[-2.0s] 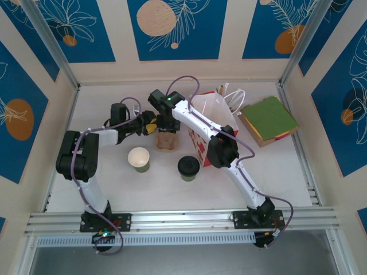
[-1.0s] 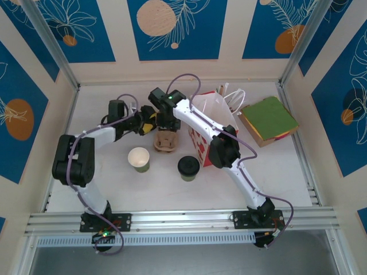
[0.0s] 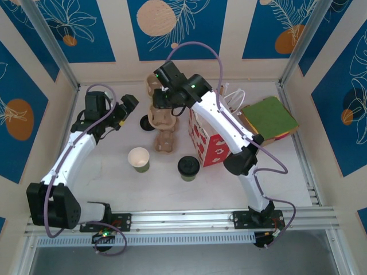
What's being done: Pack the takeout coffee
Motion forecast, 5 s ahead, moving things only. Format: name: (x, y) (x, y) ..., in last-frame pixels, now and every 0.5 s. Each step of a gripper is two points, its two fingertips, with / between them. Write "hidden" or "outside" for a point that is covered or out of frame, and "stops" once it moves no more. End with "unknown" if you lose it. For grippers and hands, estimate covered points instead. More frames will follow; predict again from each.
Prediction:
brown pulp cup carrier: (160, 101) (167, 72) (201, 61) (215, 77) (214, 94) (213, 107) (211, 116) (210, 120) (211, 125) (211, 127) (211, 129)
red and white paper bag: (213, 129) (213, 129) (213, 129) (213, 129) (213, 129) (213, 129) (213, 130) (214, 132) (215, 134) stops
robot's left gripper: (125, 117)/(136, 103) (125, 128)/(137, 114) (135, 131)/(150, 120) (142, 126)/(159, 117) (141, 126)/(158, 118) (139, 124)/(157, 117) (138, 125)/(156, 118) (138, 125)/(156, 120) (136, 126)/(154, 120) (135, 130)/(153, 124) (134, 129)/(153, 124)
robot's right gripper: (158, 102)/(165, 102) (166, 75)/(173, 74) (200, 59)/(207, 58) (216, 83)/(223, 82) (210, 98)/(217, 97) (211, 112)/(217, 111) (211, 124)/(217, 122) (210, 127)/(216, 126) (210, 133)/(215, 132) (210, 135)/(216, 133) (210, 139)/(216, 138)

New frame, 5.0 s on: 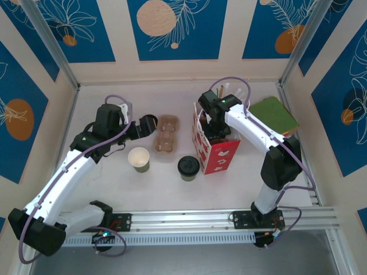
robot's right gripper: (211, 139)/(216, 138) (210, 141)/(215, 140) (209, 144)/(215, 143) (209, 148)/(214, 147) (208, 149)/(214, 149) (208, 149)/(213, 148) (207, 144)/(212, 143) (206, 143)/(211, 141) (205, 143)/(210, 141) (205, 144)/(209, 143) (204, 146)/(209, 144)

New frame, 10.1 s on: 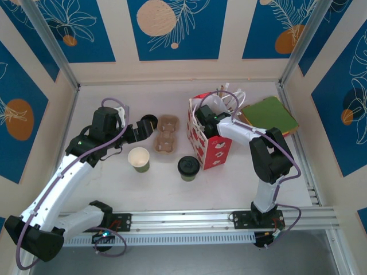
robot's right gripper: (203, 145)/(208, 144) (203, 145)/(208, 144) (204, 145)/(208, 144) (203, 146)/(208, 144) (203, 146)/(208, 144) (203, 148)/(210, 147) (204, 150)/(213, 148) (204, 147)/(217, 145) (205, 144)/(220, 141) (205, 139)/(221, 136) (205, 138)/(221, 135)

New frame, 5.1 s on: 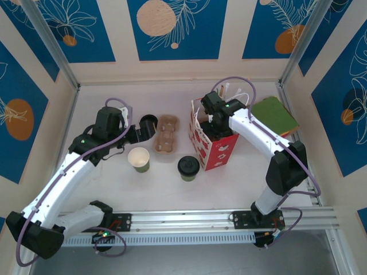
robot's left gripper: (134, 133)/(152, 129) (135, 134)/(154, 129) (136, 134)/(155, 130) (138, 134)/(156, 130) (140, 133)/(159, 130) (143, 129)/(163, 126) (133, 129)/(155, 126) (117, 144)/(140, 141) (114, 149)/(136, 147) (112, 151)/(135, 148) (112, 159)/(134, 155)
robot's right gripper: (205, 137)/(221, 134) (205, 133)/(222, 131) (204, 126)/(223, 125) (205, 122)/(225, 120) (207, 116)/(229, 115) (211, 110)/(235, 111) (214, 105)/(235, 107) (184, 121)/(207, 116) (175, 133)/(200, 127) (191, 135)/(217, 129) (183, 171)/(206, 159)

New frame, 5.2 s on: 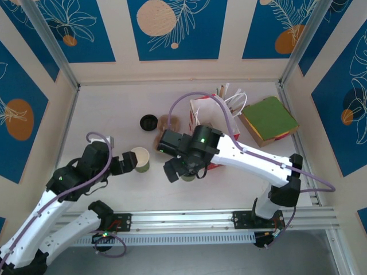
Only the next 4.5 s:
robot's left gripper: (112, 162)/(133, 157) (114, 165)/(135, 161) (118, 166)/(139, 163) stops
robot's right gripper: (175, 173)/(196, 162) (179, 168)/(196, 161) stops

